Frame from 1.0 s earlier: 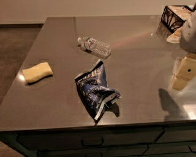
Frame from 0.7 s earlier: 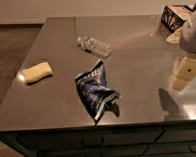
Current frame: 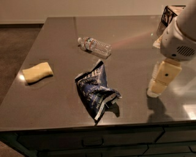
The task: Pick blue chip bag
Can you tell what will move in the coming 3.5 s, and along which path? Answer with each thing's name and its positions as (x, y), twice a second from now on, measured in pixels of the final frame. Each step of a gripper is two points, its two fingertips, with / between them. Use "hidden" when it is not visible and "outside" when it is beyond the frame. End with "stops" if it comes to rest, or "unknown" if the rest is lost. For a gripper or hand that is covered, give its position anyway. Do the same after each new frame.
blue chip bag: (95, 90) (95, 90) (95, 90) (95, 90) (93, 90) (92, 90) (95, 84) (98, 78)
robot gripper: (152, 96)/(153, 79) (123, 104)/(123, 87) (106, 110)/(108, 92) (96, 116)/(100, 96) (89, 115)/(95, 95) (91, 107)/(94, 98) (95, 96)/(97, 92) (98, 89)/(100, 85)

